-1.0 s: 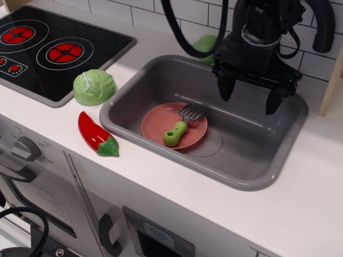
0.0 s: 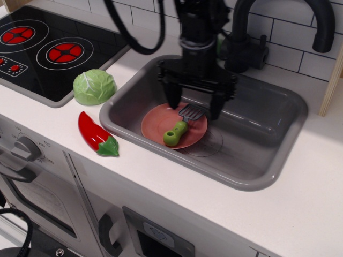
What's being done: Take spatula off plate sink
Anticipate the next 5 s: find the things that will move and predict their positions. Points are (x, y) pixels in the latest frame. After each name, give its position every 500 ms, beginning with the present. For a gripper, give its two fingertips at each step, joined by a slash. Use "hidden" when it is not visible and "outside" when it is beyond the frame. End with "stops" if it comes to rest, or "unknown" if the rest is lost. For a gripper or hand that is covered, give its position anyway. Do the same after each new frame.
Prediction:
green-handled spatula: (183, 125) (183, 125) (183, 125) (183, 125) (183, 125) (181, 113) (179, 102) (229, 126) (248, 140) (246, 142) (244, 143)
black gripper: (174, 109)/(213, 120) (164, 112)/(201, 124) (161, 120)/(196, 131) (158, 128)/(192, 139) (161, 132)/(189, 141) (163, 122)/(186, 129) (166, 111)/(184, 117) (217, 135)/(235, 140) (240, 153)/(257, 149) (236, 147)/(268, 141) (233, 127)/(277, 124)

